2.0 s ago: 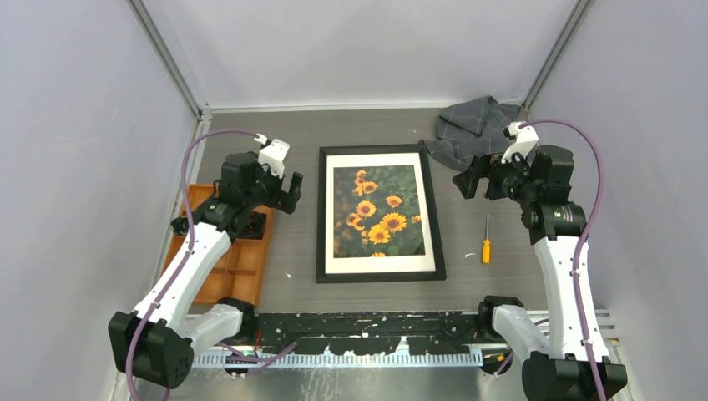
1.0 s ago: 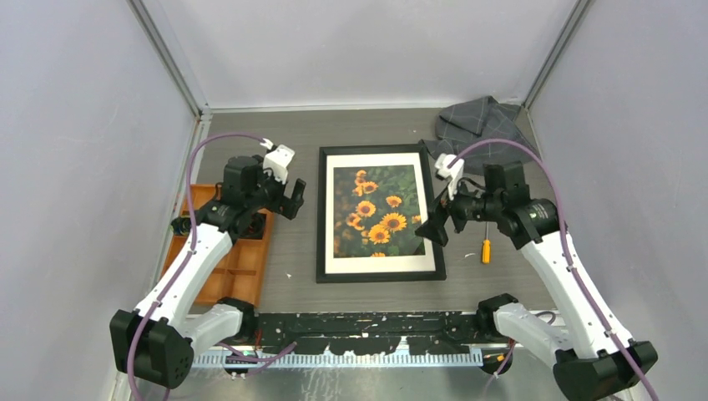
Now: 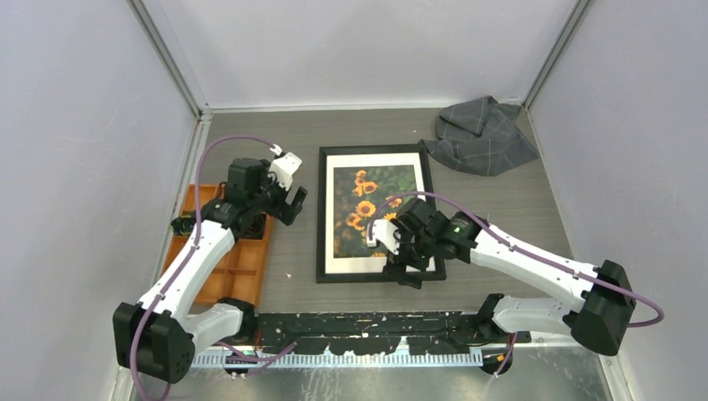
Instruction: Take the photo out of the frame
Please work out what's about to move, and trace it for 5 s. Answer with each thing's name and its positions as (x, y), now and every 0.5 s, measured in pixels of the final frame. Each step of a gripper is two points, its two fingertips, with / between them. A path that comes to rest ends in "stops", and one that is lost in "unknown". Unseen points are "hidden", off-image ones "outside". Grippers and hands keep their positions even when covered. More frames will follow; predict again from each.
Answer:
black picture frame with flower photo: (377, 212) (377, 212) (377, 212) (377, 212) (377, 212) (377, 212) (377, 212) (379, 209) (388, 202) (392, 199) (390, 196)
robot's left gripper: (276, 189)/(301, 207) (291, 184)/(315, 199) (308, 190)/(330, 198) (307, 206)/(327, 209) (310, 209)/(327, 210) (308, 208)/(326, 210) (303, 194)/(322, 199) (301, 194)/(321, 207) (314, 228)/(320, 258) (330, 246)/(324, 276) (335, 233)/(334, 248)
robot's right gripper: (400, 282)/(404, 249) (420, 223)/(444, 197) (431, 214)/(458, 192) (432, 213)/(459, 191) (411, 259)/(423, 228) (400, 292)/(402, 262) (397, 280)/(400, 256) (398, 274)/(398, 270) (400, 267)/(401, 261) stops

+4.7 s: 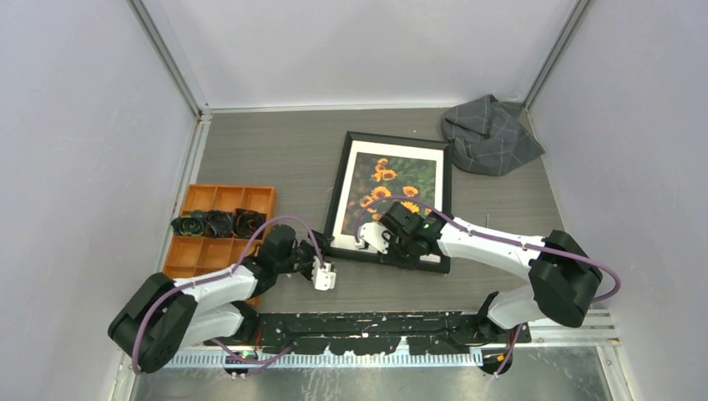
black picture frame with flower photo: (393, 199) (388, 192) (383, 186) (378, 179) (379, 173) (378, 176) (375, 181) (374, 180) (382, 164) (399, 140) (416, 116)
robot's left gripper: (333, 238)/(330, 262) (338, 231)/(337, 238) (334, 223)/(334, 231) (329, 214)/(330, 223) (331, 206)/(332, 216) (329, 211)/(329, 223) (327, 225)/(325, 238) (324, 221)/(324, 235) (296, 165)/(314, 197) (280, 148)/(307, 174) (281, 150)/(308, 174)
robot's right gripper: (401, 264)/(402, 257) (402, 261)/(403, 254) (401, 265)/(409, 235) (401, 250)/(412, 220) (403, 238)/(415, 206) (407, 226)/(416, 202) (407, 230)/(409, 212) (406, 215)/(407, 207) (411, 205)/(413, 197) (419, 186)/(424, 178) (426, 165)/(434, 159)

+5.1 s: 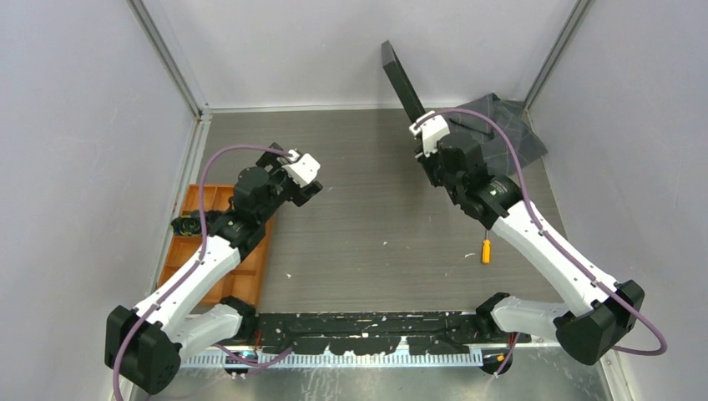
black picture frame with flower photo: (419, 116) (420, 122) (426, 121) (434, 116) (443, 117) (449, 123) (456, 128) (441, 136) (420, 151) (413, 157) (408, 163)
robot's left gripper: (282, 151)/(310, 176) (285, 158)/(312, 183) (287, 160)/(313, 185) (288, 161)/(314, 186) (291, 163)/(316, 189) (293, 163)/(317, 190) (314, 176)/(332, 205) (354, 172)/(366, 205) (366, 171)/(373, 199) (365, 180)/(370, 200) (363, 187)/(367, 201)
robot's right gripper: (428, 162)/(437, 156) (430, 163)/(439, 158) (435, 160)/(444, 157) (438, 159)/(448, 157) (444, 150)/(452, 152) (459, 138)/(465, 143) (453, 140)/(456, 147) (445, 144)/(448, 152) (436, 160)/(438, 168) (434, 167)/(436, 173) (431, 183)/(434, 189)

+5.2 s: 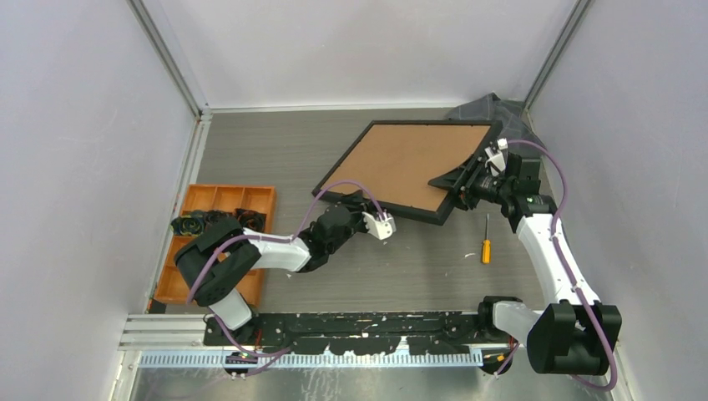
black picture frame with flower photo: (406, 166) (396, 173) (391, 179) (388, 193) (385, 206) (384, 213) (385, 215) (387, 215) (389, 212) (388, 208) (388, 206)
robot's left gripper: (361, 190)/(364, 200) (355, 193)/(358, 201) (353, 195)/(355, 203) (349, 204)/(351, 212) (350, 218)/(349, 227) (349, 228)/(348, 237) (349, 231)/(347, 241) (347, 239)/(344, 252) (348, 230)/(345, 247) (336, 213)/(337, 233) (326, 192)/(333, 214)
robot's right gripper: (429, 183)/(435, 193) (428, 194)/(446, 206) (447, 224)/(475, 223) (461, 207)/(492, 201) (441, 174)/(467, 169) (438, 185)/(460, 190) (443, 186)/(465, 193) (446, 188)/(469, 196) stops

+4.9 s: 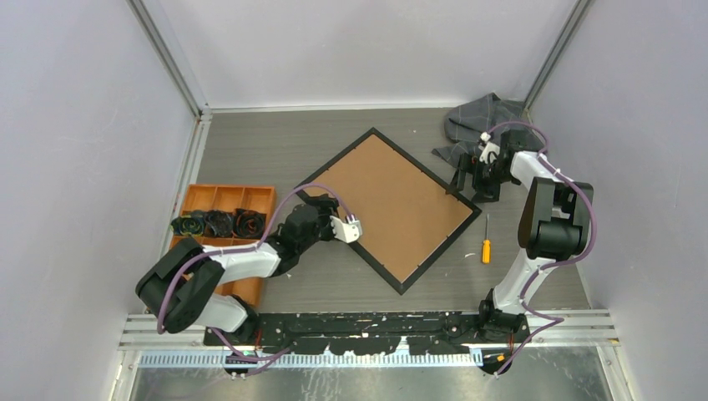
black picture frame with flower photo: (388, 206) (388, 206) (388, 206) (386, 204) (381, 201) (368, 199) (356, 203) stops
robot's left gripper: (326, 195)/(333, 216) (320, 189)/(330, 219) (318, 204)/(322, 235) (313, 188)/(321, 217) (302, 181)/(313, 208) (294, 176)/(308, 201) (303, 175)/(319, 200) (281, 161)/(305, 186) (272, 204)/(293, 231) (257, 212)/(283, 235) (256, 222)/(281, 244)
robot's right gripper: (447, 193)/(470, 201) (449, 190)/(474, 198) (451, 195)/(476, 203) (447, 198)/(470, 204) (434, 208)/(457, 209) (421, 228)/(441, 222) (409, 241)/(425, 229) (461, 207)/(488, 194) (500, 227)/(530, 209) (506, 223)/(541, 214) (484, 234)/(516, 226)

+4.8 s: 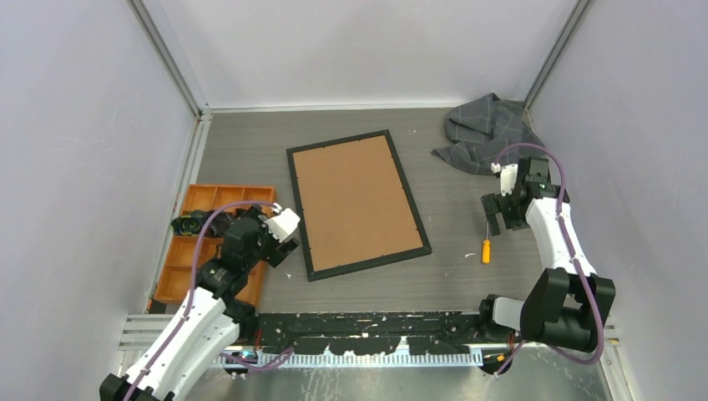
orange-handled screwdriver: (487, 240) (487, 240) (487, 240) (486, 240) (484, 235) (453, 197) (425, 195) (401, 196) (398, 198) (395, 201) (392, 202)
robot's left gripper: (257, 219)/(282, 242) (250, 215)/(277, 236) (245, 213)/(273, 232) (246, 214)/(273, 233) (247, 215)/(275, 234) (268, 173)/(295, 199) (330, 164)/(346, 185) (364, 191)/(375, 200) (374, 191)/(384, 197) (378, 195)/(383, 198) (380, 199)/(384, 201)
robot's right gripper: (496, 233)/(529, 225) (479, 247)/(507, 236) (474, 259)/(497, 247) (480, 255)/(497, 248) (488, 250)/(489, 250) (458, 199)/(461, 196) (423, 211)/(425, 208) (416, 213)/(418, 209) (407, 219)/(409, 216) stops

